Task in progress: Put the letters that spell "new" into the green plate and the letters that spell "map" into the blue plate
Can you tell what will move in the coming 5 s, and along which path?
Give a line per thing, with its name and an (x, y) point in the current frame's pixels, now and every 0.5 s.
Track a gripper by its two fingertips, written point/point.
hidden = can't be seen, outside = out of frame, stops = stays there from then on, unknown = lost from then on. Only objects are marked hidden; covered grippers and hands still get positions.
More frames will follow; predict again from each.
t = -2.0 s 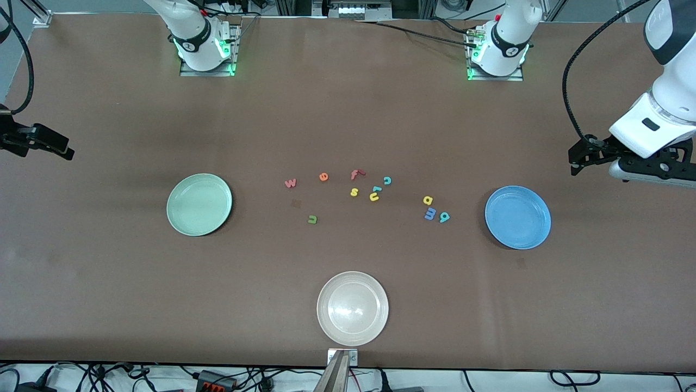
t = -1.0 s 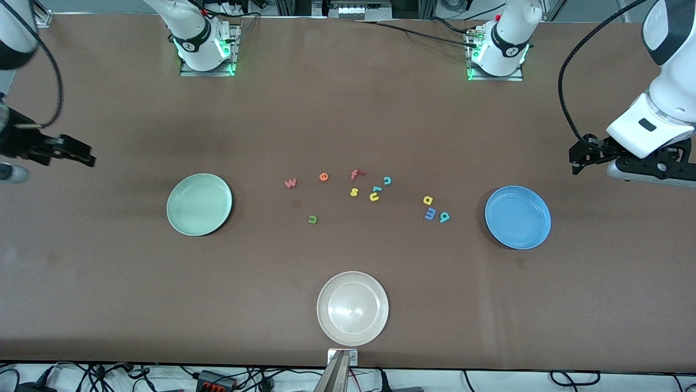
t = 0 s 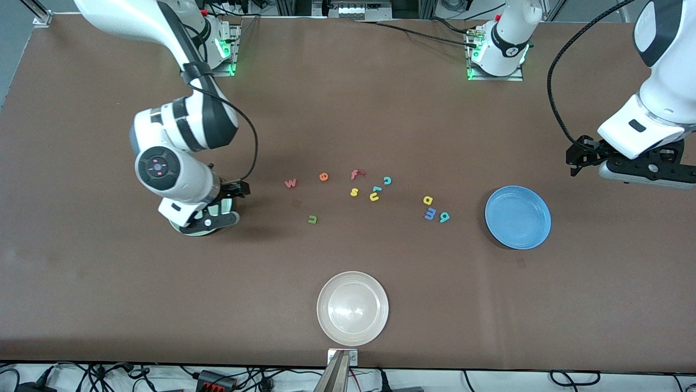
robot's left gripper: (573, 173)/(621, 180) (573, 173)/(622, 180) (574, 174)/(624, 181) (574, 174)/(623, 181) (574, 174)/(624, 181) (574, 174)/(624, 181) (577, 176)/(628, 183) (561, 174)/(612, 183) (553, 167)/(597, 166) stops
robot's right gripper: (209, 201)/(241, 195) (265, 209)/(295, 208) (291, 221)/(319, 223) (300, 218)/(322, 220) (303, 220)/(321, 221) (304, 221)/(319, 222) (305, 220)/(319, 222) (308, 221)/(316, 222) (281, 220)/(290, 220) (209, 209)/(218, 209) (196, 200)/(205, 200)

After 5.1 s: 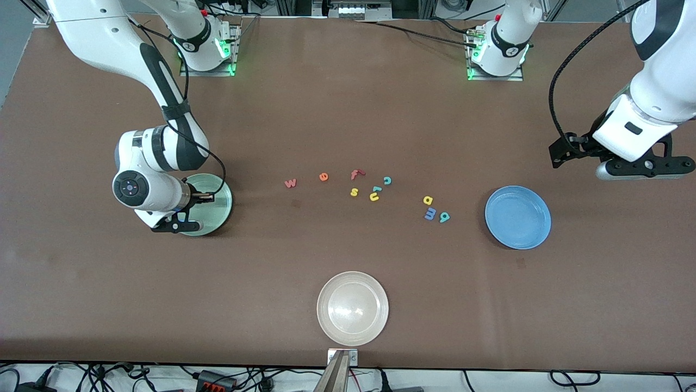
robot's right gripper: (198, 200)/(206, 200) (193, 202)/(209, 202) (221, 200)/(251, 197) (281, 181)/(310, 179) (307, 174)/(332, 173) (315, 176)/(334, 175) (316, 176)/(334, 175) (317, 176)/(333, 175) stops

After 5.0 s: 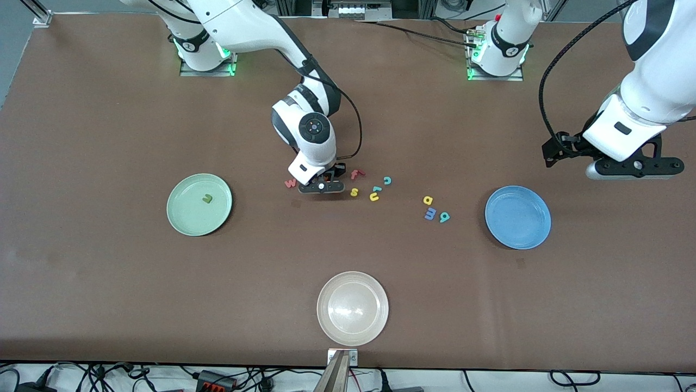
robot's left gripper: (548, 163)/(592, 163) (541, 163)/(584, 164) (518, 169)/(559, 171) (527, 172)/(570, 175) (534, 174)/(577, 176) (517, 173)/(559, 177) (463, 205)/(497, 213) (416, 216)/(444, 231) (416, 214)/(440, 227) (424, 215)/(433, 220) (444, 214)/(452, 218)
robot's right gripper: (319, 179)/(329, 178) (320, 178)/(330, 178) (321, 177)/(330, 177) (321, 177)/(330, 177) (314, 176)/(323, 176) (222, 199)/(232, 198) (189, 197)/(198, 196) (179, 194)/(188, 193) (186, 198)/(195, 197) (186, 200)/(195, 199) (175, 205)/(199, 203)

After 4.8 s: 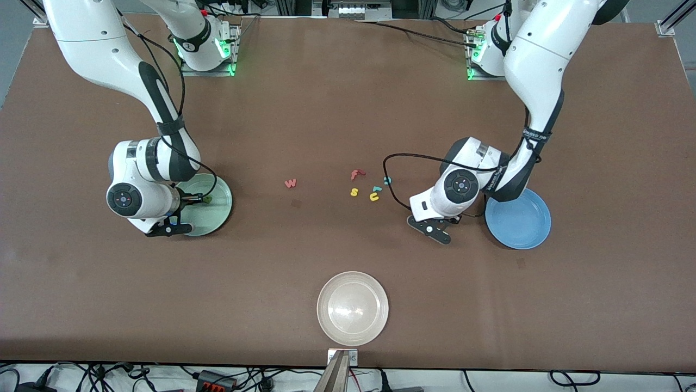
robot's left gripper: (428, 212)/(436, 216) (492, 216)/(501, 219) (512, 214)/(521, 216) (507, 211)/(526, 217) (491, 207)/(522, 215) (433, 204)/(462, 213) (429, 210)/(457, 213) (433, 213)/(452, 216) (440, 217)/(452, 218) (465, 225)/(475, 227) (501, 223)/(512, 226)
robot's right gripper: (183, 202)/(197, 200) (171, 205)/(201, 201) (202, 205)/(228, 188) (231, 203)/(247, 177) (245, 199)/(255, 171) (247, 200)/(252, 171) (272, 197)/(271, 170) (291, 193)/(283, 168) (296, 195)/(288, 171) stops

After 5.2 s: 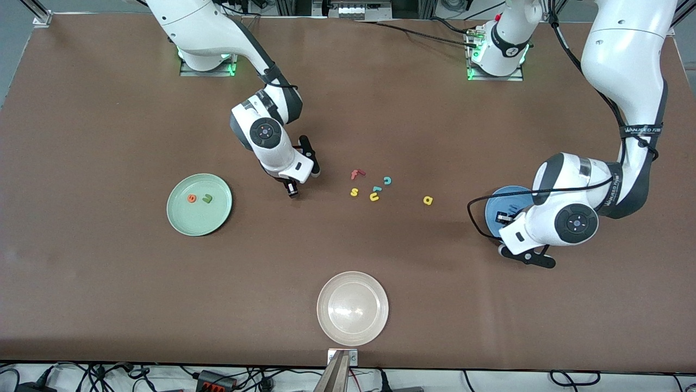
robot's left gripper: (506, 221)/(517, 224) (505, 217)/(518, 220) (500, 217)/(525, 223) (500, 217)/(524, 223) (468, 213)/(493, 216) (443, 206)/(467, 201) (431, 202)/(448, 191) (419, 200)/(433, 189) (423, 202)/(431, 196) (423, 201)/(429, 196) (453, 192)/(460, 187)
robot's right gripper: (294, 193)/(288, 177) (294, 191)/(289, 180) (293, 190)/(290, 182) (292, 190)/(290, 183) (274, 200)/(273, 192) (253, 207)/(255, 200) (225, 211)/(231, 205) (208, 199)/(217, 197) (200, 196)/(209, 194) (207, 196)/(216, 194) (204, 200)/(222, 197)

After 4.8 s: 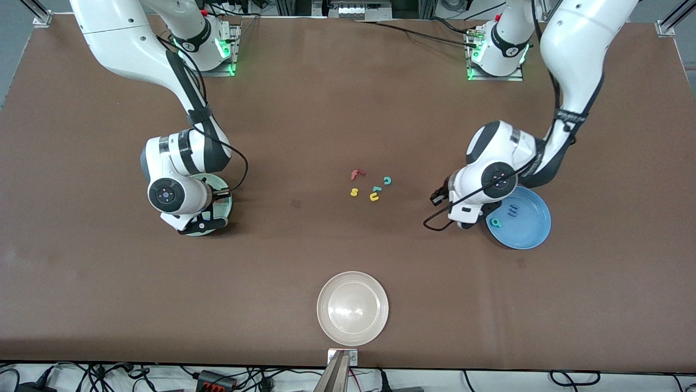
robot's left gripper: (437, 193)/(444, 188) (489, 196)/(497, 193) (496, 200)/(504, 198) (500, 202)/(527, 197) (522, 187)/(557, 189) (575, 161)/(615, 168) (580, 130)/(623, 136) (575, 119)/(618, 125) stops
robot's right gripper: (208, 198)/(219, 196) (189, 203)/(220, 197) (143, 189)/(181, 188) (43, 181)/(85, 189) outside/(30, 154) (9, 149)/(54, 153) (17, 135)/(62, 137) stops

